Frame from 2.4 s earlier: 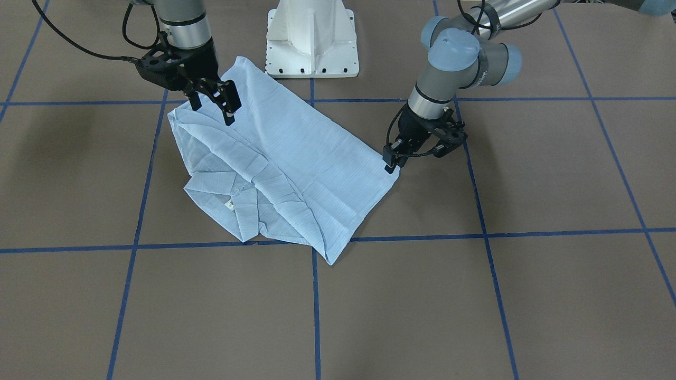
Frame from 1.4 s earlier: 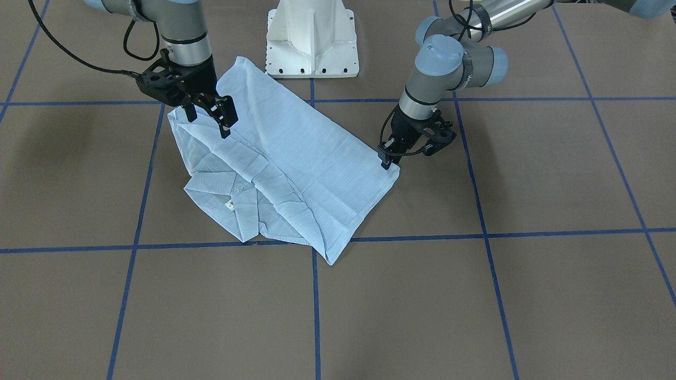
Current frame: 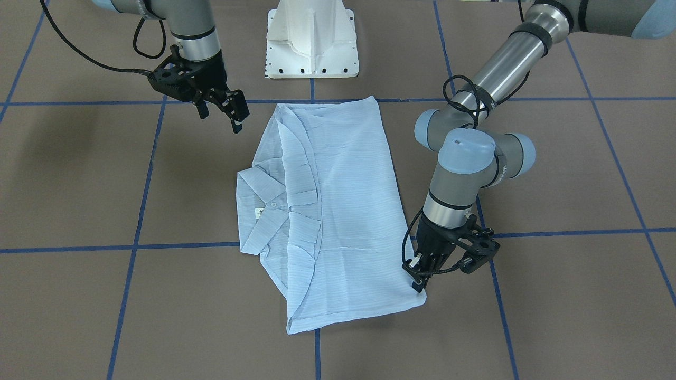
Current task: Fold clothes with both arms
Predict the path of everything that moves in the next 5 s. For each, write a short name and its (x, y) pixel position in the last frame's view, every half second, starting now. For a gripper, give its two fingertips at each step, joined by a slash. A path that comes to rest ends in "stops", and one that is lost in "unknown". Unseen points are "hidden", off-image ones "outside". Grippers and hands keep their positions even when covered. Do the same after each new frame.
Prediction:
robot's left gripper: (418, 289)/(418, 289) (416, 260)/(406, 265) (442, 238)/(431, 241) (450, 237)/(439, 239) (450, 236)/(439, 239) (450, 236)/(438, 238) (448, 234)/(436, 236) (447, 232)/(435, 234) (455, 223)/(443, 225) (471, 211)/(459, 213) (472, 211)/(461, 212)
robot's right gripper: (238, 132)/(207, 119) (271, 123)/(239, 114) (294, 110)/(261, 111) (297, 110)/(266, 120) (294, 115)/(266, 127) (287, 123)/(258, 136) (241, 125)/(209, 135) (236, 116)/(203, 126) (272, 131)/(239, 142) (285, 147)/(252, 157) (265, 162)/(231, 171)

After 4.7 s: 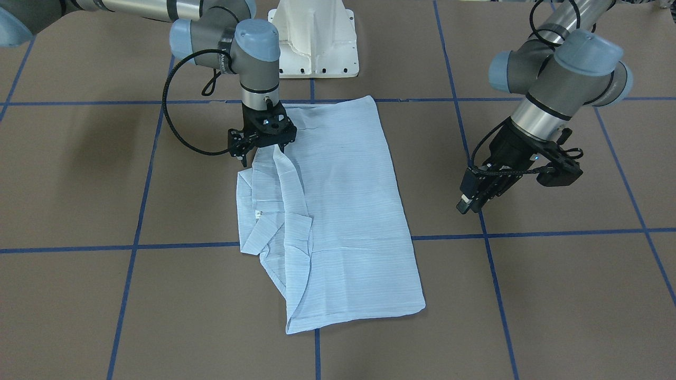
robot's left gripper: (472, 211)/(460, 212) (472, 211)/(461, 212) (472, 210)/(460, 211) (472, 210)/(460, 211) (473, 210)/(462, 211) (474, 208)/(463, 209) (476, 208)/(464, 209) (476, 208)/(465, 209) (478, 208)/(466, 209) (476, 207)/(465, 208) (425, 173)/(417, 177)
robot's right gripper: (279, 157)/(245, 166) (247, 154)/(211, 163) (234, 143)/(197, 150) (273, 125)/(239, 122) (289, 114)/(264, 102) (288, 116)/(270, 99) (290, 120)/(274, 102) (291, 119)/(277, 103) (284, 111)/(284, 111) stops

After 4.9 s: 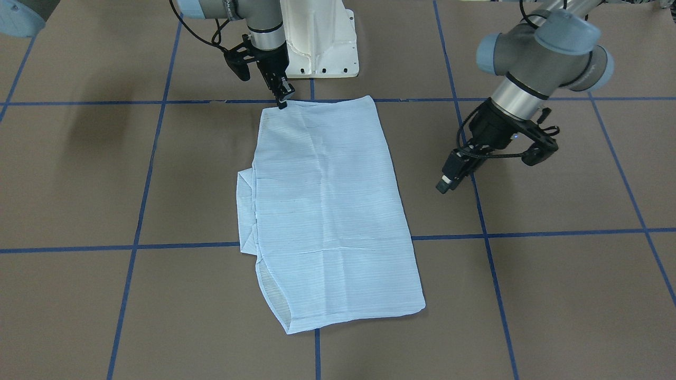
light blue shirt: (328, 216) (328, 216) (328, 216) (328, 216) (328, 216) (328, 216) (328, 216) (328, 216) (327, 216) (329, 227) (331, 238)
robot's left gripper: (448, 188)/(440, 192) (381, 131)/(375, 137) (377, 106)/(371, 115) (375, 101)/(369, 109) (371, 96)/(366, 104) (368, 97)/(364, 102) (365, 102)/(365, 102) (358, 99)/(358, 99) (357, 109)/(357, 109) (368, 124)/(368, 124) (379, 159)/(379, 159)
robot's right gripper: (282, 108)/(282, 108) (283, 107)/(282, 106) (284, 105)/(283, 105) (284, 105)/(284, 105) (284, 104)/(284, 104) (284, 104)/(284, 104) (284, 104)/(284, 104) (286, 103)/(286, 103) (286, 109)/(286, 109) (285, 130)/(285, 130) (289, 173)/(289, 173)

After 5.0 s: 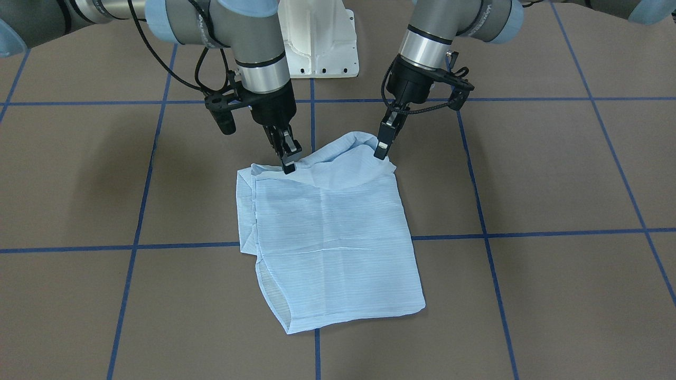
light blue shirt: (331, 237) (333, 249) (335, 257) (335, 260) stops
robot's left gripper: (379, 159)/(379, 159) (391, 220)/(391, 220) (399, 269)/(399, 269) (412, 292)/(412, 292) (417, 305)/(417, 305) (421, 309)/(421, 310) (435, 313)/(430, 321) (481, 318)/(474, 325) (545, 282)/(533, 282) (619, 247)/(601, 243) outside/(668, 198)
robot's right gripper: (289, 173)/(289, 173) (300, 235)/(300, 235) (301, 269)/(300, 269) (296, 288)/(296, 288) (300, 299)/(300, 299) (309, 310)/(301, 302) (315, 329)/(287, 299) (248, 328)/(217, 301) (132, 322)/(95, 304) outside outside

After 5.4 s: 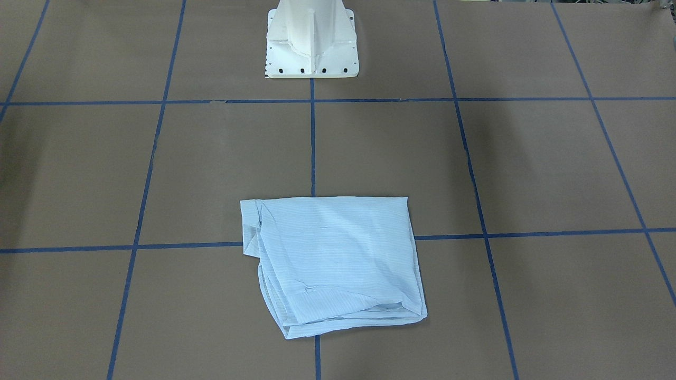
robot's left gripper: outside outside outside/(672, 126) stops

